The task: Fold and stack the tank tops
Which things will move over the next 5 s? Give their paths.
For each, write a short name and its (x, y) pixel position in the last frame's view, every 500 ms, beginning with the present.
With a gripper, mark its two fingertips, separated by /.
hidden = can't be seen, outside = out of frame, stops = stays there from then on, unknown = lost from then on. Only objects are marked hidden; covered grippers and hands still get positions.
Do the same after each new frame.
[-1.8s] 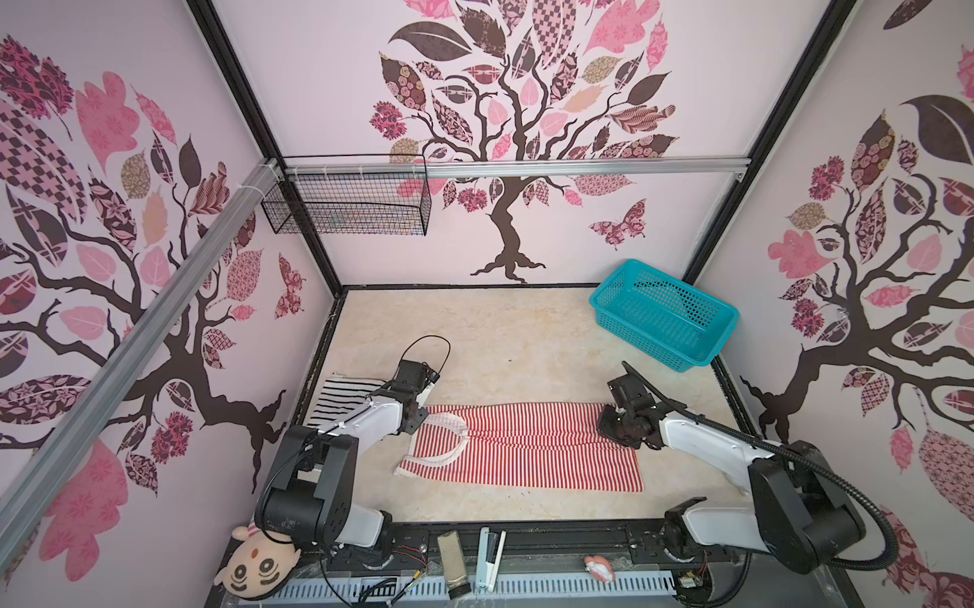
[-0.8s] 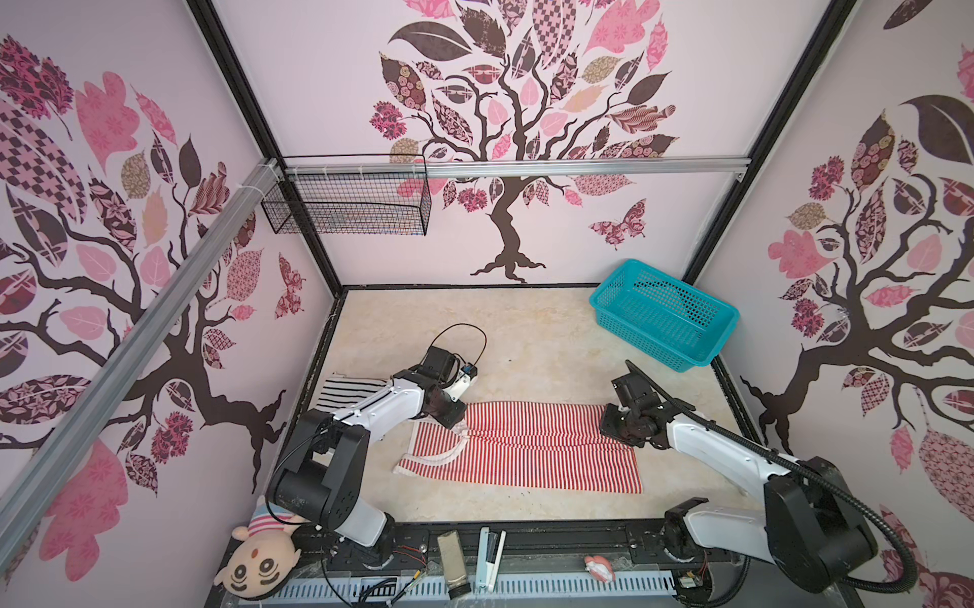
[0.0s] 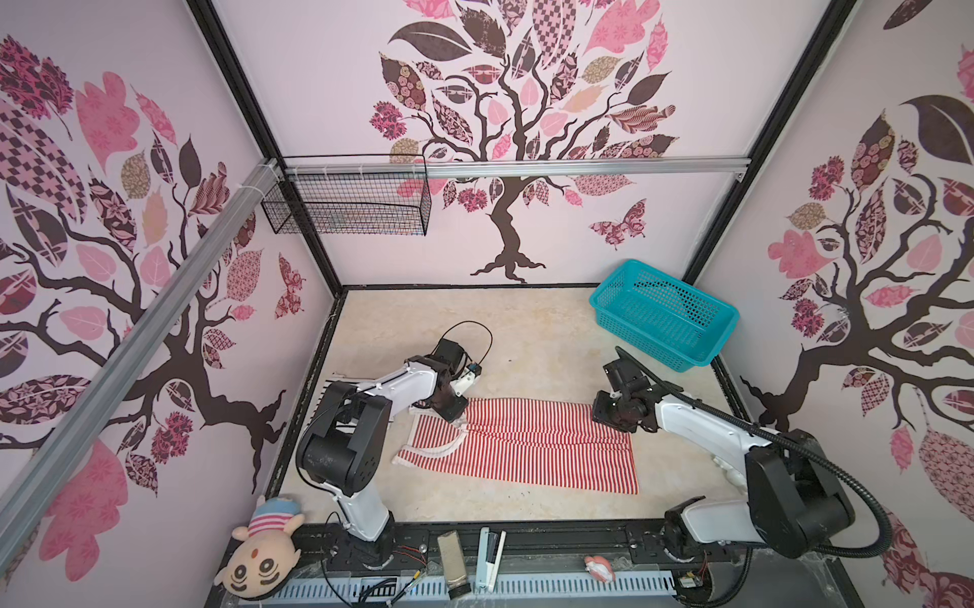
red-and-white striped tank top: (521, 444) (528, 433) (538, 427) (546, 425) (548, 423) (547, 420) (537, 409) (525, 401) stops
left gripper: (452, 423)/(463, 412) (464, 392)/(475, 383) (464, 394)/(475, 384) (462, 399)/(474, 388) (465, 410)/(477, 400) (473, 406)/(484, 398) (486, 372)/(497, 361) (477, 371)/(489, 358) (460, 405)/(476, 392) (454, 466)/(475, 455) (464, 490)/(485, 483)
right gripper: (594, 418)/(598, 404) (598, 435)/(604, 421) (595, 428)/(601, 415) (591, 421)/(597, 409) (587, 424)/(591, 411) (587, 434)/(592, 422) (566, 445)/(571, 433) (544, 451)/(547, 438) (547, 460)/(548, 447) (562, 479)/(563, 468) (561, 479)/(562, 470)

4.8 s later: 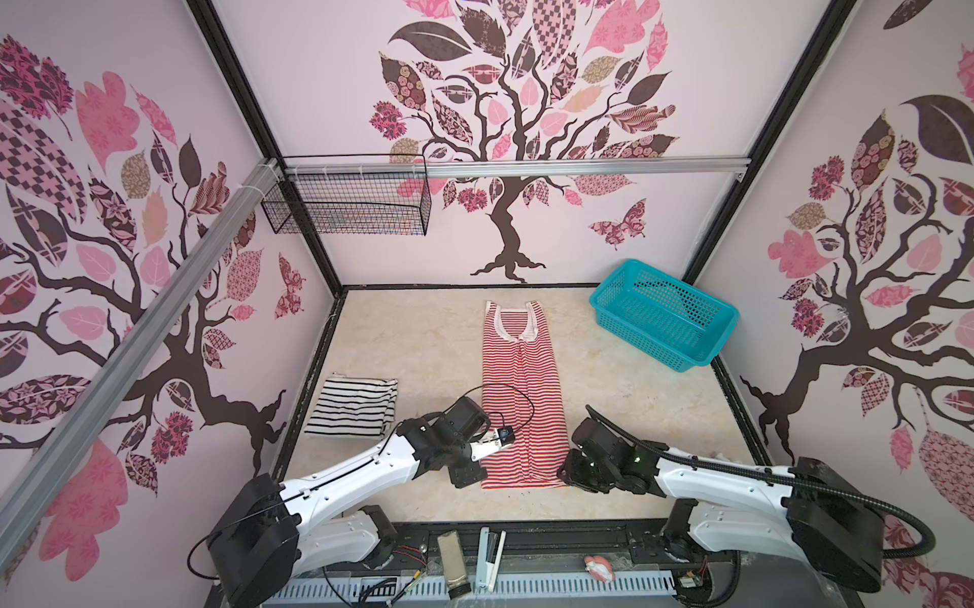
left gripper: (461, 486)/(482, 477) (469, 498)/(489, 493) (475, 500)/(493, 496) (480, 499)/(496, 496) (493, 501)/(505, 498) (512, 504)/(520, 501) (502, 470)/(511, 466) (491, 436)/(501, 431) (483, 416)/(494, 410) (476, 413)/(488, 406) (472, 412)/(484, 403)
right gripper: (560, 479)/(562, 470) (563, 480)/(564, 471) (564, 479)/(565, 470) (564, 478)/(566, 469) (570, 473)/(571, 464) (580, 462)/(580, 453) (566, 435)/(566, 425) (551, 408)/(551, 398) (538, 394)/(538, 384) (534, 383)/(534, 373) (530, 374)/(532, 364)

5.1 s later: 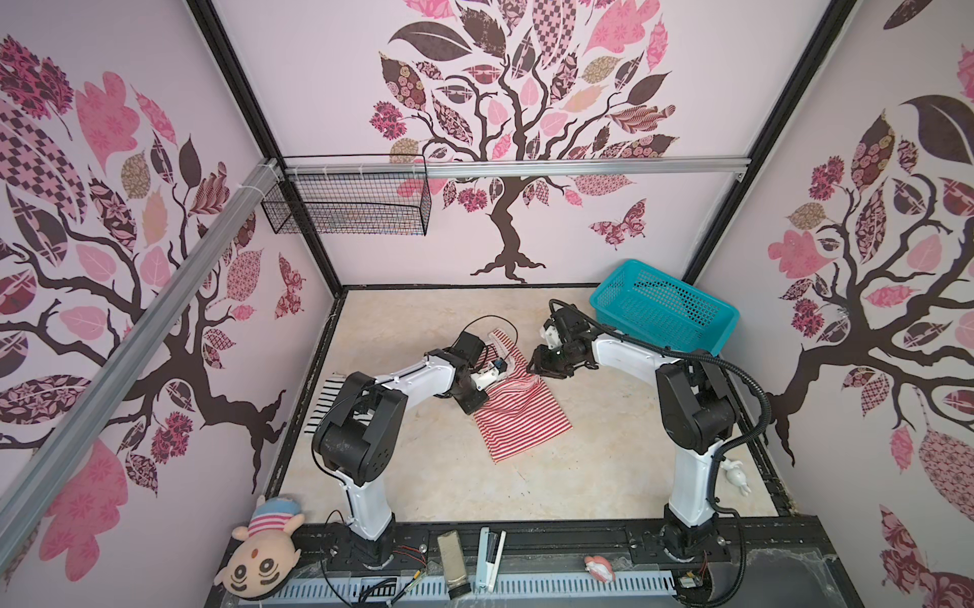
left gripper: (472, 412)/(484, 403) (466, 400)/(478, 386) (478, 423)/(492, 416) (478, 410)/(490, 403) (475, 399)/(486, 389) (473, 395)/(484, 384) (469, 400)/(480, 389) (470, 407)/(481, 394) (475, 412)/(490, 400) (472, 427)/(487, 417) (466, 444)/(481, 436)
right gripper: (530, 372)/(531, 363) (530, 392)/(533, 382) (528, 391)/(527, 378) (522, 373)/(519, 362) (523, 373)/(521, 361) (508, 383)/(506, 371) (501, 390)/(499, 378) (506, 385)/(504, 375) (521, 387)/(522, 377) (526, 409)/(528, 398) (530, 435)/(533, 424)

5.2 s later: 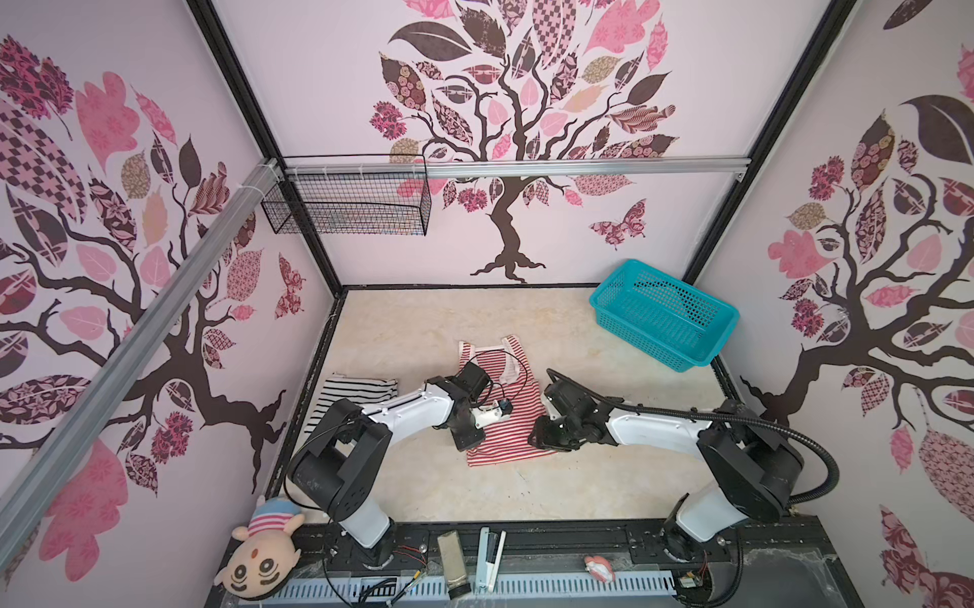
red-and-white striped tank top: (502, 407) (492, 418) (488, 417) (487, 416) (487, 416) (491, 414) (502, 418) (534, 445) (532, 431) (518, 420) (504, 411)
left gripper: (464, 450)/(479, 442) (443, 463)/(464, 454) (439, 474)/(460, 466) (438, 489)/(458, 482) (440, 496)/(459, 490) (456, 487)/(473, 483) (486, 477)/(501, 474) (537, 492)/(548, 489) (508, 451)/(520, 448) (479, 428)/(489, 425) (458, 427)/(470, 419)
right gripper: (531, 444)/(534, 433) (537, 448)/(539, 438) (529, 464)/(530, 454) (531, 471)/(530, 461) (533, 469)/(532, 459) (541, 458)/(540, 448) (557, 440)/(559, 431) (585, 424)/(586, 416) (556, 400)/(556, 391) (529, 384)/(527, 374) (507, 372)/(507, 362)

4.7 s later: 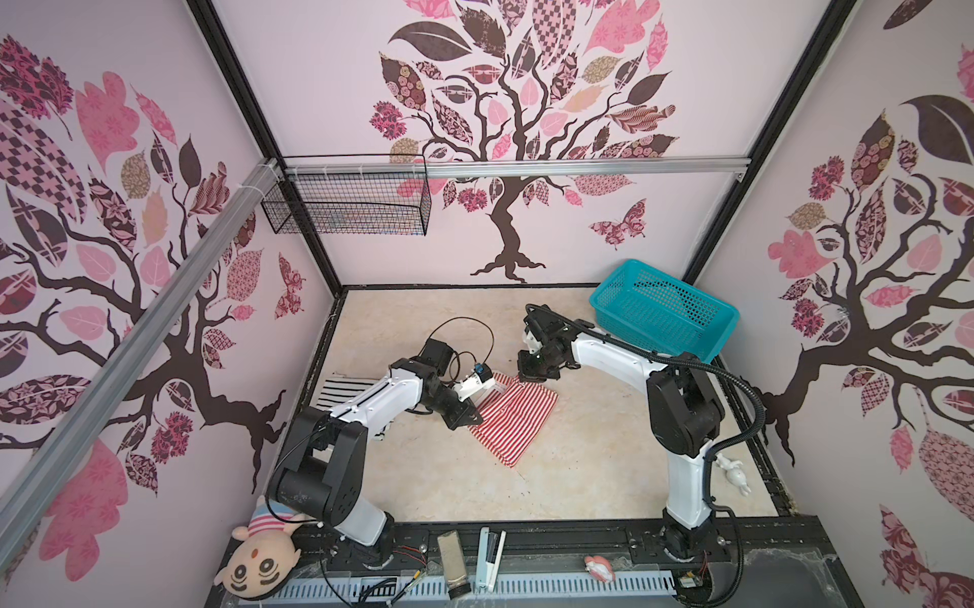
red-and-white striped tank top: (511, 416) (499, 407) (490, 401) (481, 399) (476, 398) (475, 397) (483, 403) (506, 419) (529, 434) (540, 441) (545, 443)
left gripper: (469, 426)/(479, 421) (451, 426)/(464, 416) (445, 420)/(455, 408) (440, 413)/(449, 401) (438, 404)/(447, 392) (441, 395)/(452, 383) (450, 400)/(461, 391) (473, 409)/(485, 401) (496, 418)/(508, 411) (505, 431)/(516, 426) (502, 445)/(513, 441)
right gripper: (521, 380)/(519, 369) (502, 372)/(502, 363) (502, 386)/(504, 376) (485, 375)/(485, 365) (478, 371)/(477, 361) (489, 381)/(489, 370) (508, 405)/(510, 395) (531, 418)/(532, 407) (554, 431)/(554, 419) (566, 423)/(565, 409) (553, 404)/(552, 392)

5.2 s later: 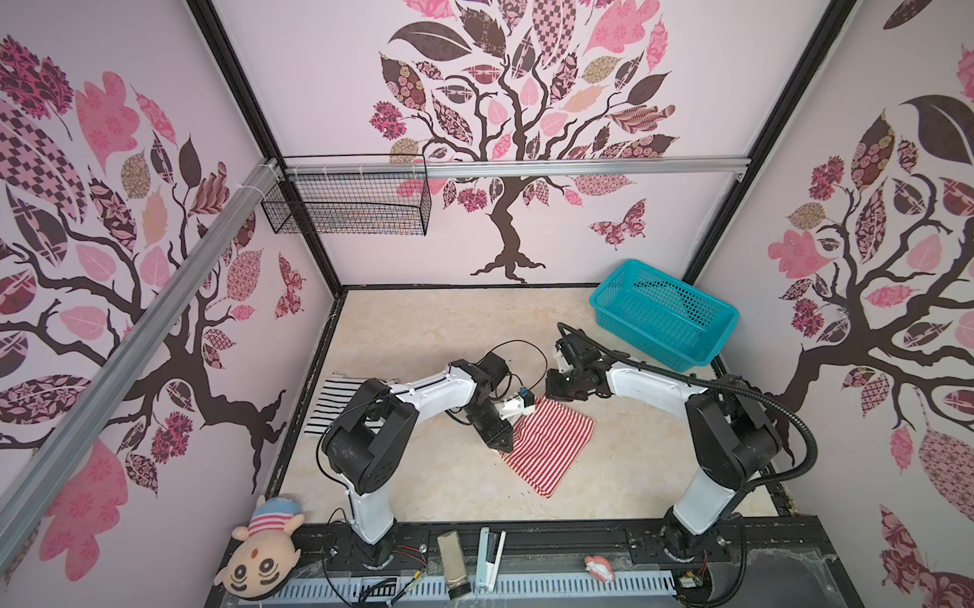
red-and-white striped tank top: (546, 444) (531, 431) (509, 423) (493, 423) (487, 420) (504, 419) (522, 418) (549, 423) (601, 445) stops
black-and-white striped tank top: (353, 406) (353, 406) (353, 406) (353, 406) (353, 406) (374, 407) (395, 408) (427, 407) (486, 401) stops
left gripper: (501, 450)/(511, 447) (483, 445)/(496, 443) (459, 439)/(473, 432) (447, 432)/(460, 422) (440, 421)/(452, 409) (437, 422)/(448, 411) (433, 422)/(443, 412) (444, 421)/(453, 412) (501, 413)/(511, 404) (517, 414)/(531, 407) (554, 426)/(567, 419)
right gripper: (548, 397)/(546, 385) (533, 383)/(533, 373) (515, 374)/(516, 365) (503, 384)/(505, 375) (495, 401)/(498, 391) (508, 408)/(510, 397) (521, 414)/(523, 404) (544, 424)/(546, 413) (595, 438)/(598, 425) (599, 420)/(602, 405) (619, 445)/(626, 431)

